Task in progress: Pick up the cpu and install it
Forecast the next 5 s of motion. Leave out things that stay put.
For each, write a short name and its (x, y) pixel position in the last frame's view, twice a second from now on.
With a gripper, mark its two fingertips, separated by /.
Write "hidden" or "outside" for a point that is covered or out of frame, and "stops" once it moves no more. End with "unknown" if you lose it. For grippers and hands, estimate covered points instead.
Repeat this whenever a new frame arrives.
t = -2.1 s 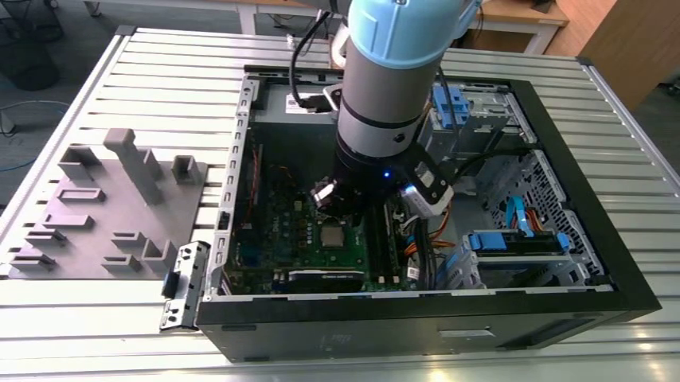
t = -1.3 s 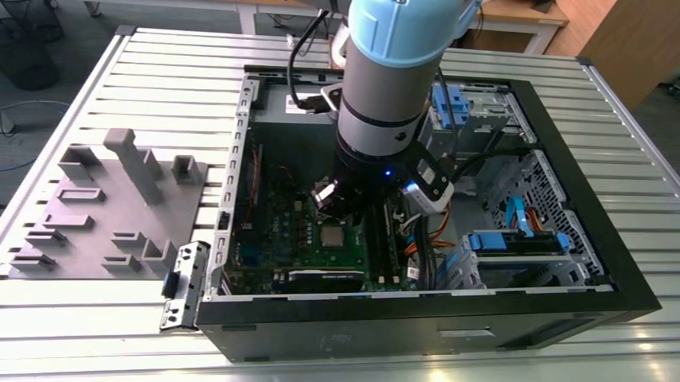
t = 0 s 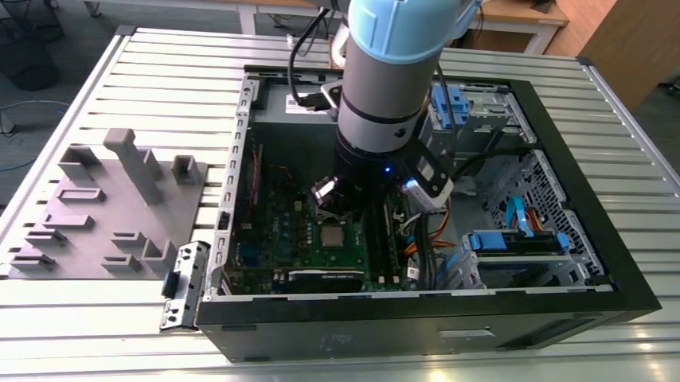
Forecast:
gripper: (358, 221)/(357, 221) (359, 218)/(358, 218) (360, 214)/(359, 214) (361, 209)/(360, 210) (362, 205)/(361, 205) (361, 201)/(361, 201) stops

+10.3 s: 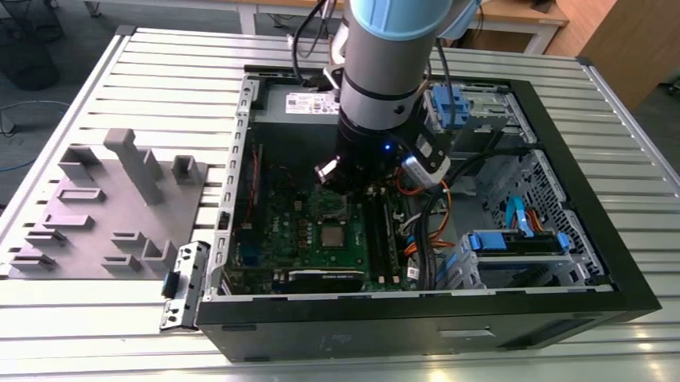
gripper: (359, 202)/(358, 202) (359, 204)/(358, 204) (359, 206)/(359, 206) (359, 207)/(359, 208) (359, 209)/(359, 209) (359, 211)/(359, 211) (360, 213)/(359, 213) (360, 216)/(360, 216) (364, 218)/(364, 218) (369, 220)/(369, 220) (371, 220)/(371, 220)

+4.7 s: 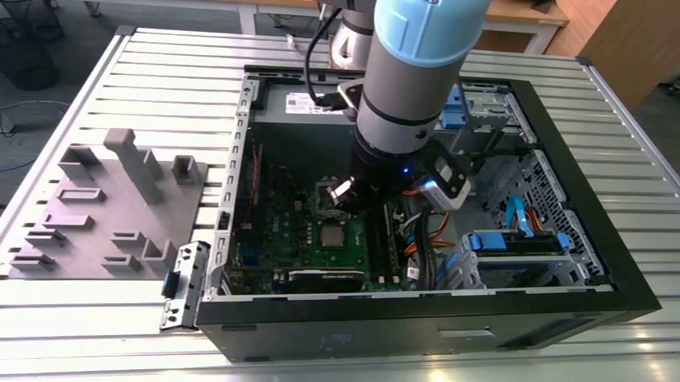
gripper: (370, 220)/(370, 220) (371, 220)/(371, 220) (372, 220)/(371, 220) (371, 218)/(371, 218) (371, 215)/(370, 216) (370, 211)/(370, 211) (368, 207)/(368, 207) (365, 205)/(364, 205) (362, 203)/(362, 204) stops

